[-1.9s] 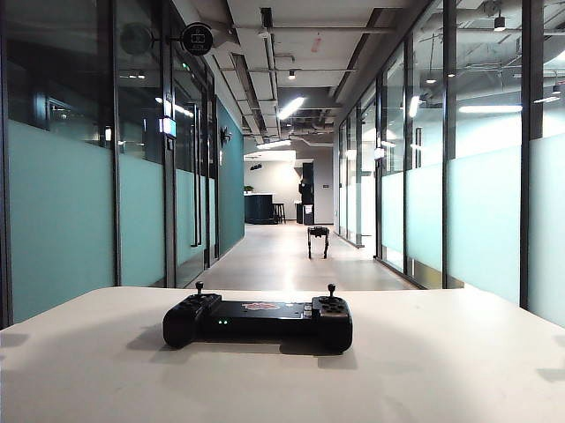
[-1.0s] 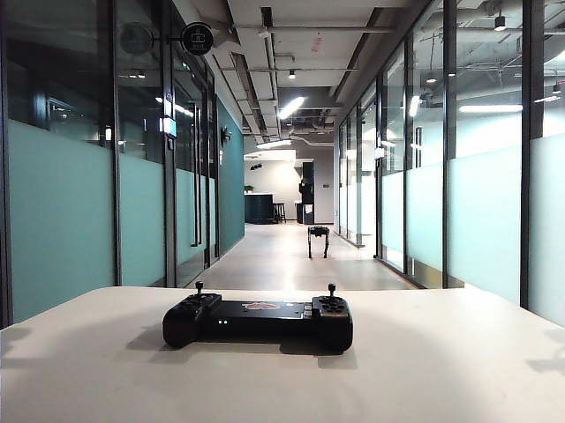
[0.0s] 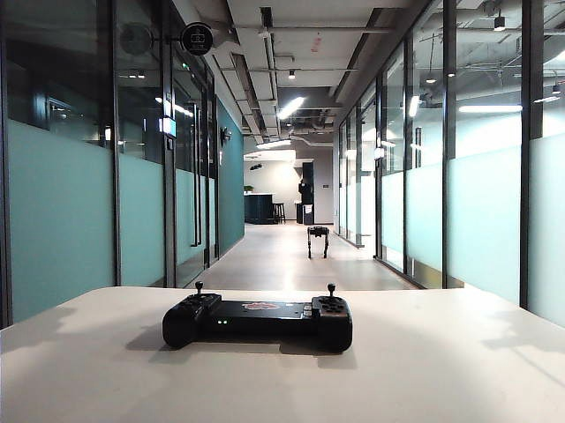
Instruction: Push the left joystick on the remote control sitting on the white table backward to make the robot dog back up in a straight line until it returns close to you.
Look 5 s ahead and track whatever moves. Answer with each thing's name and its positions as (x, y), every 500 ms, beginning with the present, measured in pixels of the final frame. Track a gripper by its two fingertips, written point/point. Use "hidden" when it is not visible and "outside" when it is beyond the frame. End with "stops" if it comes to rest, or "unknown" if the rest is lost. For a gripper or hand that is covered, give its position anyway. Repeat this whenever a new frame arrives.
robot's left gripper: outside (11, 117)/(11, 117) (53, 161)/(53, 161) (84, 186)/(84, 186) (100, 196)/(100, 196) (132, 204)/(132, 204) (149, 197)/(149, 197) stops
robot's right gripper: outside (520, 78)/(523, 78) (465, 134)/(468, 135) (429, 198)/(432, 198) (375, 237)/(378, 237) (324, 275)/(360, 277) (305, 287)/(374, 294) (303, 299)/(354, 305) (305, 314)/(356, 321) (303, 316)/(352, 323) (303, 325)/(347, 331)

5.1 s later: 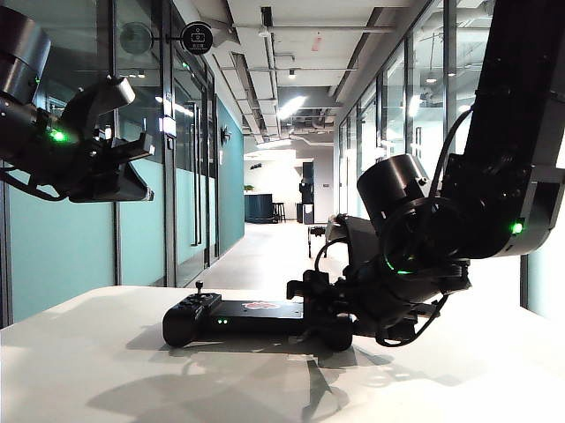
black remote control: (258, 321) (247, 330) (246, 330) (246, 330) (246, 330) (246, 330) (246, 330) (268, 324) (290, 318) (297, 315) (300, 315)
robot's left gripper: (149, 196)/(149, 196) (149, 197)/(149, 197) (150, 197)/(150, 197) (151, 198)/(151, 198) (151, 198)/(151, 198) (151, 198)/(151, 198) (151, 198)/(151, 198) (151, 202)/(151, 202) (180, 223)/(180, 223) (214, 244)/(214, 244) (233, 269)/(233, 269)
robot's right gripper: (303, 325)/(347, 331) (303, 326)/(344, 330) (292, 324)/(347, 321) (295, 317)/(340, 316) (296, 325)/(339, 322) (304, 325)/(333, 322) (308, 323)/(335, 320) (336, 317)/(364, 316) (347, 316)/(376, 316) (352, 315)/(381, 314) (355, 314)/(384, 313)

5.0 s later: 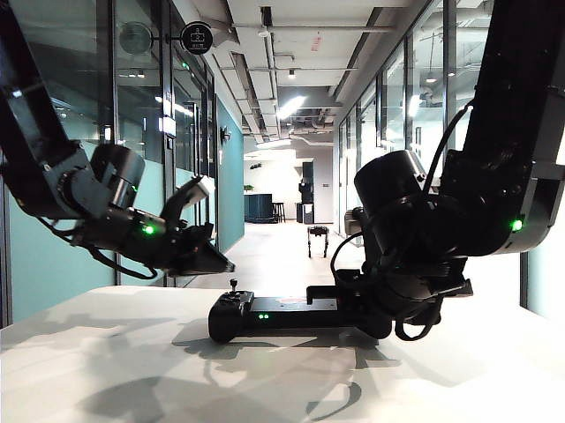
black robot dog: (318, 238) (318, 238) (318, 238) (318, 238) (318, 238) (318, 239) (318, 240) (319, 243) (320, 247) (320, 250) (323, 255)
robot's left gripper: (233, 269)/(233, 269) (243, 277)/(243, 277) (248, 287)/(248, 287) stops

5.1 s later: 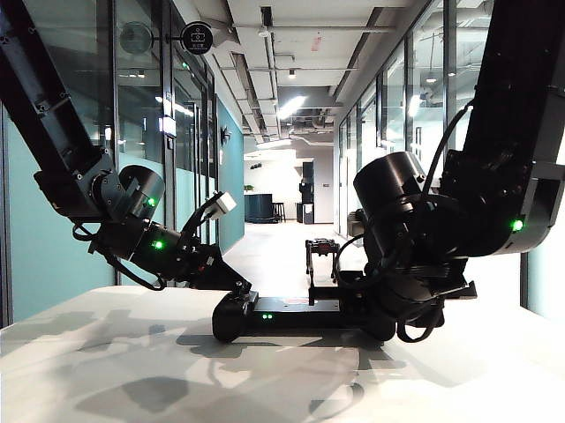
black robot dog: (323, 256) (327, 261) (331, 269) (338, 277) (346, 286) (352, 290) stops
robot's left gripper: (250, 289)/(250, 289) (250, 289)/(250, 289) (250, 289)/(250, 289) (250, 289)/(250, 289) (250, 290)/(250, 290) (238, 284)/(238, 284) (209, 212)/(209, 212) (200, 180)/(200, 180) (167, 115)/(167, 115) (115, 92)/(115, 92) (46, 78)/(46, 78)
robot's right gripper: (360, 315)/(389, 315) (360, 315)/(389, 315) (360, 315)/(389, 315) (360, 315)/(389, 315) (360, 315)/(389, 315) (361, 315)/(390, 315) (355, 318)/(400, 316) (357, 278)/(394, 277) (405, 226)/(409, 226) (434, 192)/(437, 192) (437, 153)/(440, 153)

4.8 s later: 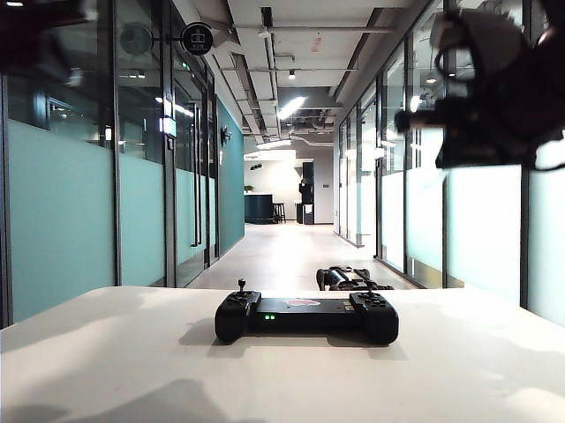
robot's left gripper: (74, 79)/(74, 79) outside outside outside outside outside outside outside outside outside outside
robot's right gripper: (436, 163)/(439, 163) (447, 143)/(450, 143) (480, 136)/(484, 136) (504, 123)/(508, 124) (550, 144)/(553, 144) outside outside outside outside stops

